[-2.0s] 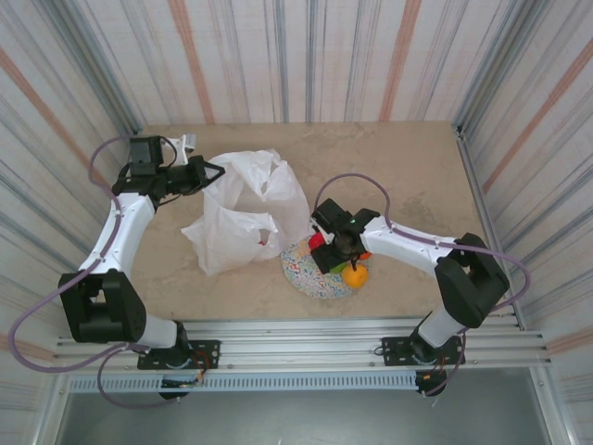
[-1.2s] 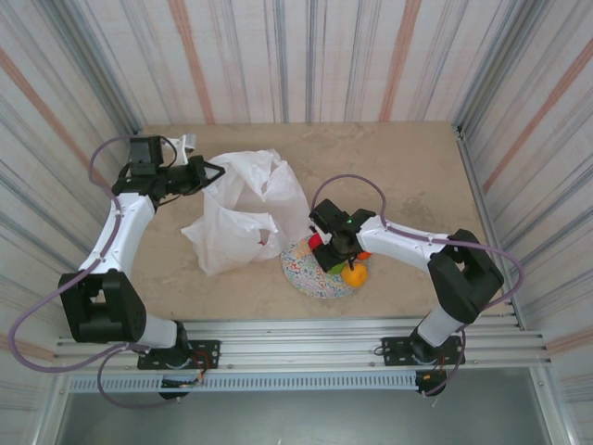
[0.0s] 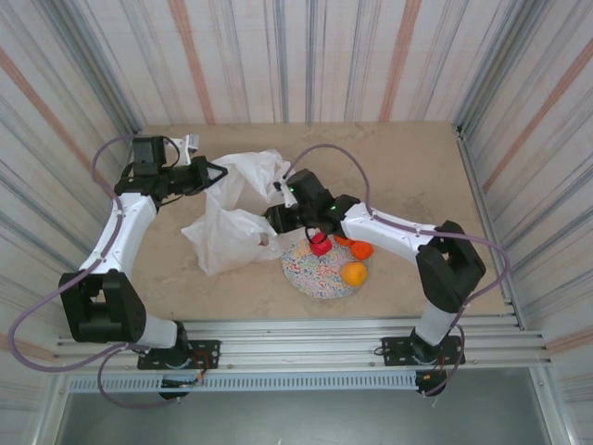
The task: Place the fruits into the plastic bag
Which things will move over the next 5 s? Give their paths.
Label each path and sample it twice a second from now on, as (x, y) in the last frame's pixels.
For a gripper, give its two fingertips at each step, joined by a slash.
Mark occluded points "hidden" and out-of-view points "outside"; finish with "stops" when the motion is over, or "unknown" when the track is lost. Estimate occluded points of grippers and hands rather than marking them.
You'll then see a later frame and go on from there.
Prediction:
red apple: (320, 244) (320, 244) (320, 244) (320, 244) (320, 244) (320, 244) (320, 244) hidden hidden hidden (296, 222)
robot's right gripper: (264, 221)/(281, 216) (235, 213)/(252, 210) (225, 220)/(243, 218) (228, 217)/(252, 214) (253, 207)/(278, 206) (291, 203)/(318, 202) (309, 238)/(337, 228) (308, 248)/(333, 235) (310, 250)/(330, 239) (311, 244)/(326, 235) (295, 225)/(310, 220)

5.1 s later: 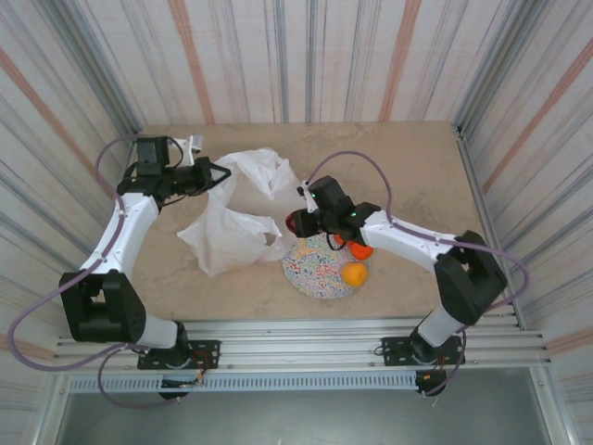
red apple: (296, 222) (244, 210) (242, 207) (245, 203) stops
robot's right gripper: (289, 224)/(304, 219) (237, 213)/(251, 210) (229, 215)/(246, 214) (225, 213)/(251, 212) (237, 211)/(264, 210) (274, 202)/(300, 204) (318, 214)/(350, 210) (341, 266)/(373, 258) (343, 274)/(370, 269) stops

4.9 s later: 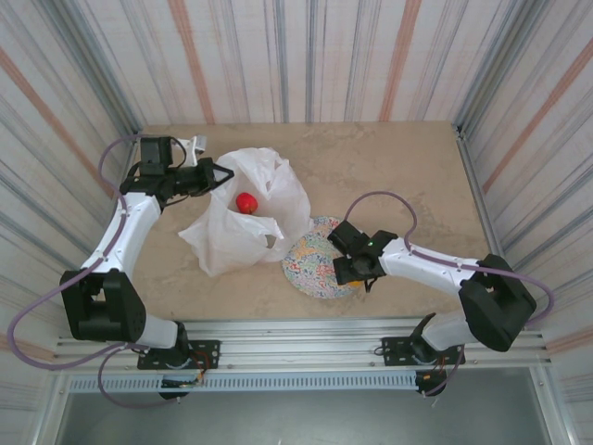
yellow-orange fruit: (354, 273) (349, 271) (323, 244) (279, 222) hidden hidden hidden hidden hidden hidden hidden
robot's right gripper: (342, 275)/(366, 269) (343, 275)/(365, 270) (317, 246)/(337, 242) (266, 221)/(284, 218) (232, 219)/(249, 217) (221, 214)/(242, 214) (224, 217)/(250, 216) (244, 212)/(272, 210) (278, 202)/(307, 202) (326, 217)/(359, 213) (349, 248)/(382, 244)

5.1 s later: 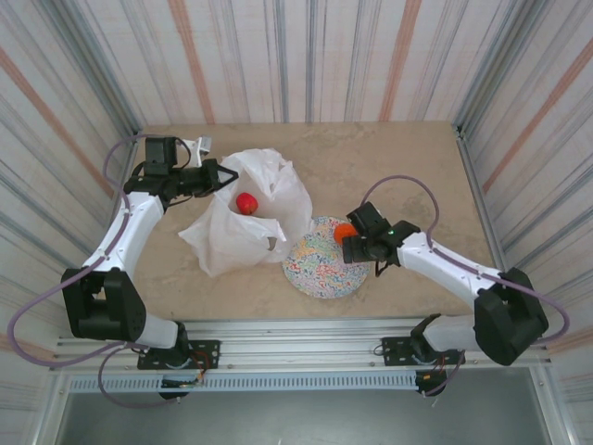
orange tangerine: hidden hidden hidden hidden (312, 222) (282, 222) (241, 207) (240, 207) (247, 211) (252, 213) (253, 214)
robot's right gripper: (349, 251)/(381, 247) (348, 255)/(376, 251) (350, 252)/(370, 249) (350, 244)/(370, 242) (304, 225)/(322, 220) (272, 226)/(289, 221) (233, 210)/(250, 205) (228, 212)/(249, 208) (231, 219)/(258, 214) (249, 214)/(276, 209) (274, 199)/(304, 197)

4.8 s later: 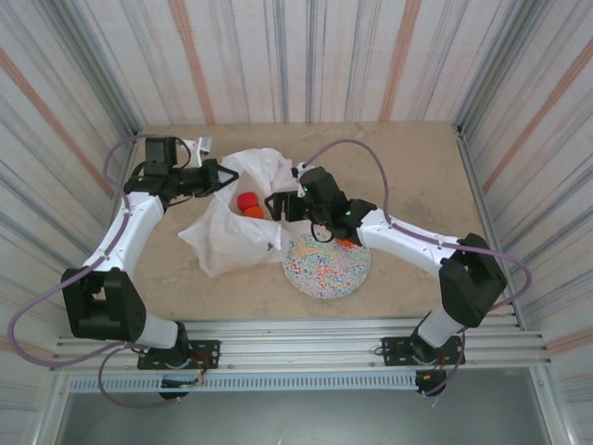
orange tangerine: (346, 235) (346, 235) (346, 235) (346, 235) (346, 235) (346, 235) (333, 227) (298, 218) (262, 211) (245, 204) (241, 205)
robot's right gripper: (267, 203)/(296, 199) (308, 194)/(340, 195) (352, 212)/(385, 216) (348, 229)/(381, 231) (336, 236)/(364, 234) (334, 235)/(355, 233) (331, 226)/(350, 224) (290, 224)/(306, 223) (249, 214)/(265, 212) (237, 199)/(254, 199) (235, 202)/(259, 202)

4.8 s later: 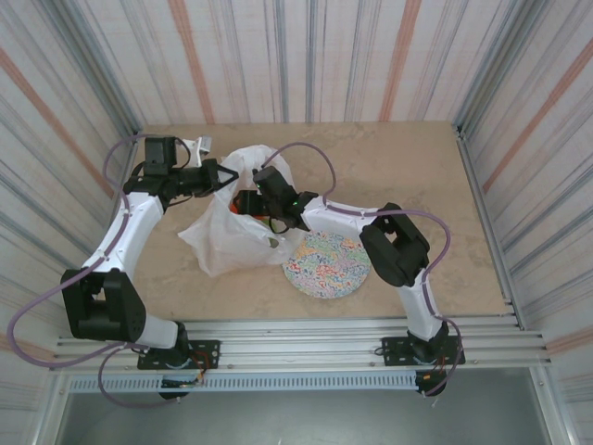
robot's right gripper: (235, 202)/(257, 202) (239, 202)/(266, 202) (252, 206)/(280, 205) (267, 211)/(296, 205) (288, 211)/(313, 200) (267, 207)/(285, 190) (264, 201)/(279, 186) (275, 186)/(277, 184) (283, 212)/(306, 198) (304, 226)/(322, 227) (298, 222)/(302, 223)

